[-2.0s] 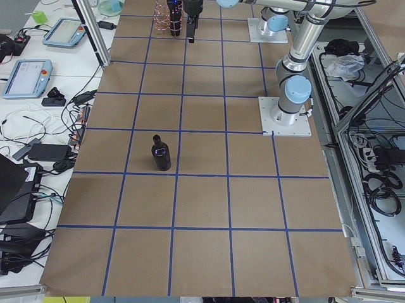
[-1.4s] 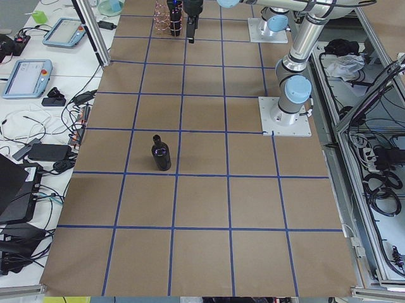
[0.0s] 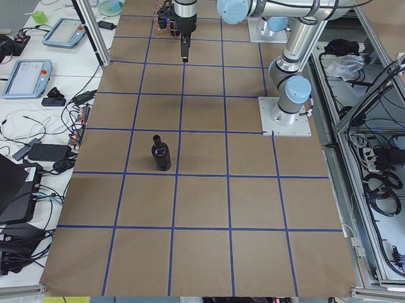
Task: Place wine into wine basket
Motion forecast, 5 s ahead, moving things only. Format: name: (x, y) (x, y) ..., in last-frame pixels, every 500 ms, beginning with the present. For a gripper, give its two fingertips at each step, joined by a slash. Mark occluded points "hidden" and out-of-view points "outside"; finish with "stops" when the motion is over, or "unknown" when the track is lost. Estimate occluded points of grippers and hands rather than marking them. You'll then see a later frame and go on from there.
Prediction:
dark wine bottle: (161, 154) (161, 154) (161, 154) (161, 154) (161, 154) (161, 154) (161, 154) (161, 154) (161, 153) (159, 138) (161, 112)
robot's left gripper: (186, 62)/(187, 47) (175, 94)/(180, 78) (166, 124)/(172, 107) (154, 143)/(161, 126) (155, 150)/(160, 133) (159, 149)/(163, 135) (159, 149)/(161, 137) (158, 148)/(160, 137) (159, 146)/(161, 140) (157, 133)/(159, 127) (157, 98)/(158, 93)

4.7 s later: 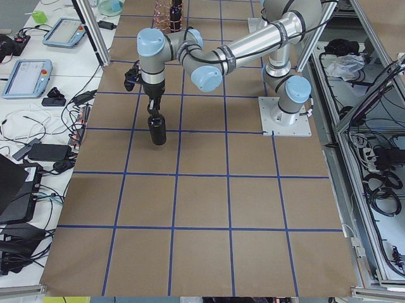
dark wine bottle: (157, 127) (166, 98) (176, 78) (190, 74) (201, 72) (204, 74) (207, 75) (210, 75) stops
robot's left gripper: (156, 116)/(157, 110) (162, 83)/(162, 77) (179, 63)/(178, 58) (195, 57)/(194, 53) (202, 61)/(202, 57) (206, 62)/(206, 58) (207, 63)/(206, 59) (208, 63)/(207, 56) (205, 54)/(203, 42) (193, 53)/(193, 40) (193, 60)/(192, 47)
robot's right gripper: outside outside outside outside outside outside outside outside outside outside (193, 19)/(196, 11)

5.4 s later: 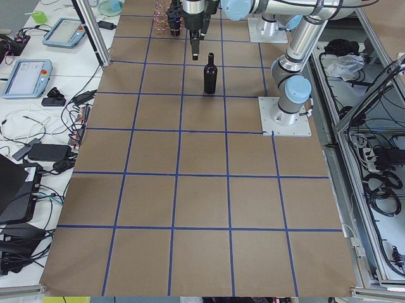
dark wine bottle: (210, 75) (210, 75) (210, 75) (210, 75) (210, 75) (210, 75) (210, 74) (211, 71) (212, 65) (214, 39) hidden
robot's left gripper: (195, 60)/(194, 47) (199, 62)/(197, 49) (199, 63)/(197, 50) (199, 64)/(197, 50) (199, 64)/(198, 51) (199, 64)/(198, 51) (200, 65)/(198, 52) (200, 66)/(198, 53) (199, 65)/(198, 52) (199, 60)/(198, 47) (198, 52)/(197, 39)
robot's right gripper: (201, 39)/(203, 31) (208, 52)/(208, 42) (212, 54)/(210, 44) (213, 58)/(211, 47) (212, 62)/(211, 52) (212, 64)/(211, 57) (213, 64)/(212, 60) (213, 62)/(212, 58) (213, 51)/(213, 48) (214, 25)/(213, 21) (212, 1)/outside

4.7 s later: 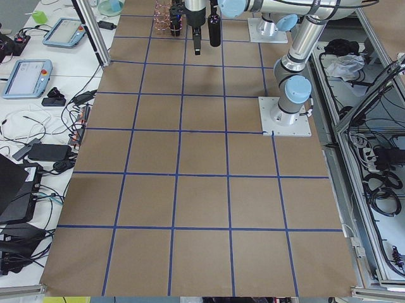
robot's right gripper: (215, 12)/(214, 9) outside outside outside outside outside outside outside outside outside outside

